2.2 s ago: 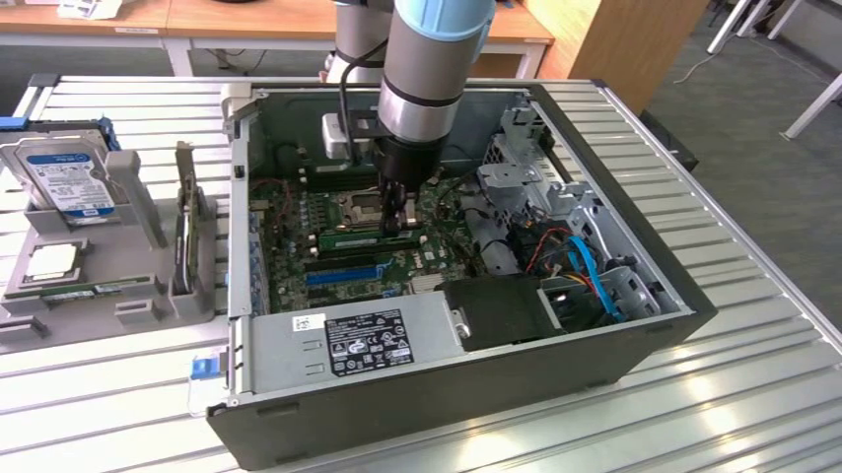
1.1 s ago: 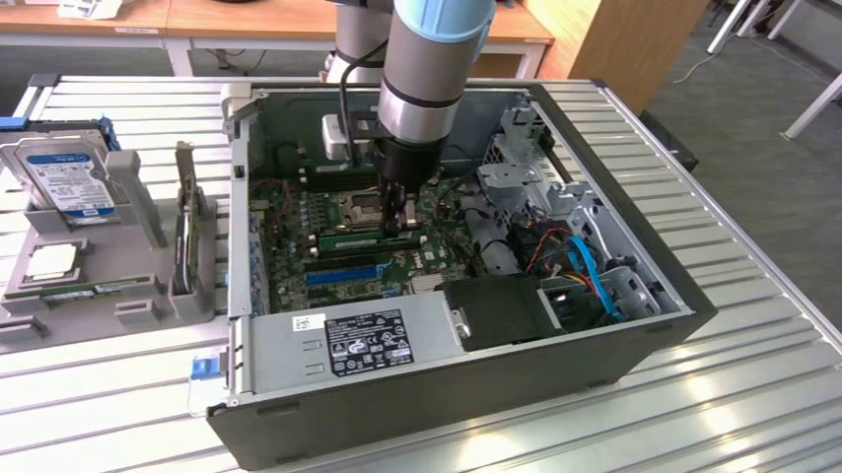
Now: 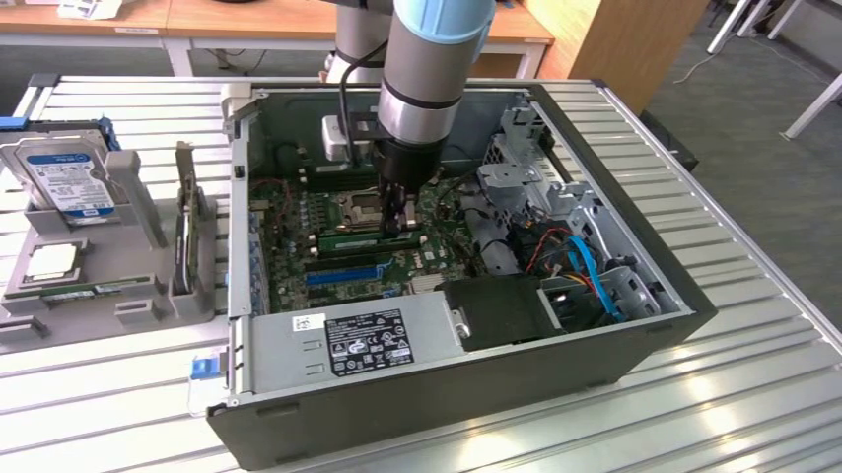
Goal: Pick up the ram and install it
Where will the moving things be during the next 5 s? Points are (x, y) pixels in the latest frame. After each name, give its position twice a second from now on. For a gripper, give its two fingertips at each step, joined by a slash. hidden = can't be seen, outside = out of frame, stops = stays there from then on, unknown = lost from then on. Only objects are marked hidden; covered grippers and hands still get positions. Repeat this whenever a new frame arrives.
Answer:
gripper: (386, 236)/(386, 237) (385, 234)/(386, 239) (385, 232)/(387, 241) (385, 231)/(387, 240) (385, 229)/(388, 238) (385, 227)/(388, 237) (385, 227)/(388, 236) (386, 223)/(388, 232) stops

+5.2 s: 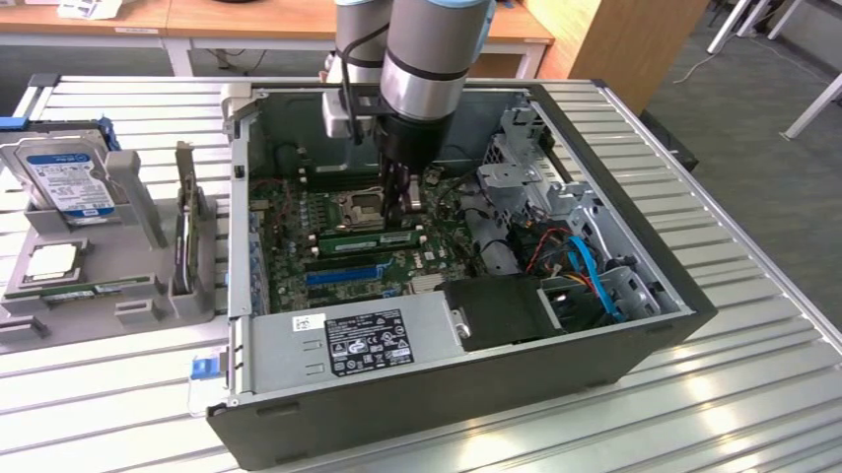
gripper: (387, 217)/(390, 227) (388, 216)/(390, 226) (388, 215)/(391, 225) (389, 214)/(392, 224) (390, 213)/(392, 222) (391, 212)/(393, 221) (392, 209)/(394, 219) (393, 207)/(395, 217) (393, 205)/(396, 215) stops

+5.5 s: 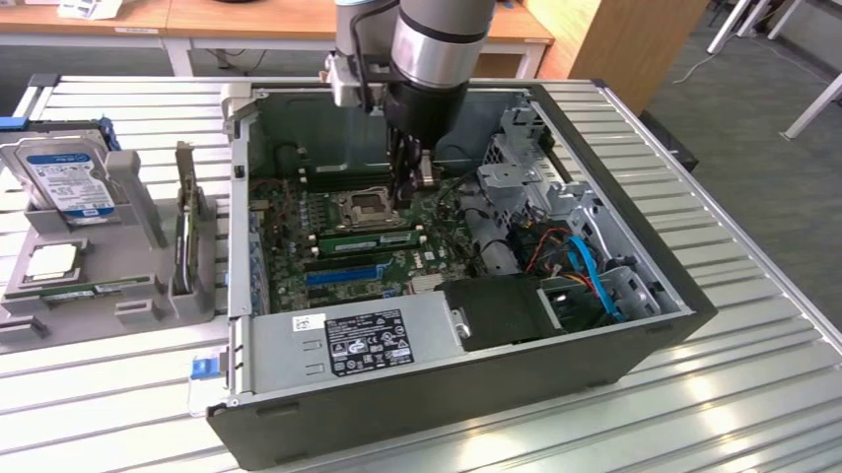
gripper: (396, 198)/(398, 208) (396, 196)/(399, 206) (396, 194)/(399, 204) (397, 191)/(400, 201) (398, 188)/(401, 197) (399, 183)/(402, 193) (400, 179)/(403, 189) (401, 174)/(404, 183) (402, 169)/(405, 179) stops

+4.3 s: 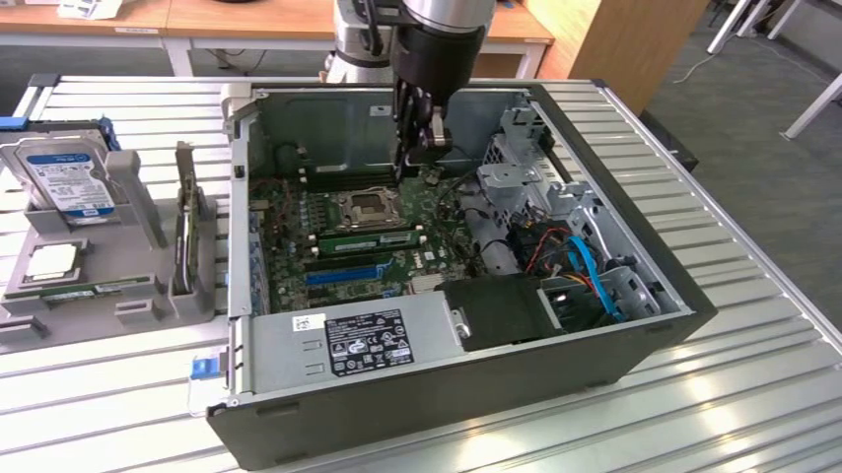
gripper: (402, 167)/(405, 176) (402, 166)/(405, 176) (402, 166)/(405, 176) (402, 167)/(405, 176) (404, 171)/(404, 171) (404, 171)/(404, 171) (405, 171)/(405, 171) (410, 170)/(410, 171) (418, 170)/(418, 170) (425, 170)/(425, 170) (428, 169)/(428, 170)

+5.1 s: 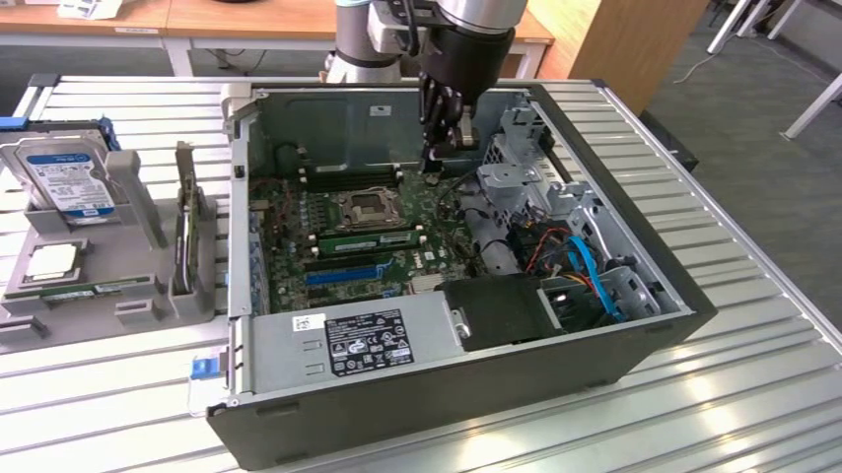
gripper: (428, 169)/(428, 170) (428, 170)/(428, 170) (428, 172)/(428, 172) (427, 175)/(427, 175) (426, 177)/(426, 177) (426, 180)/(426, 180) (425, 182)/(425, 182) (425, 185)/(425, 185) (424, 187)/(424, 188) (423, 191)/(423, 191) (423, 195)/(423, 195)

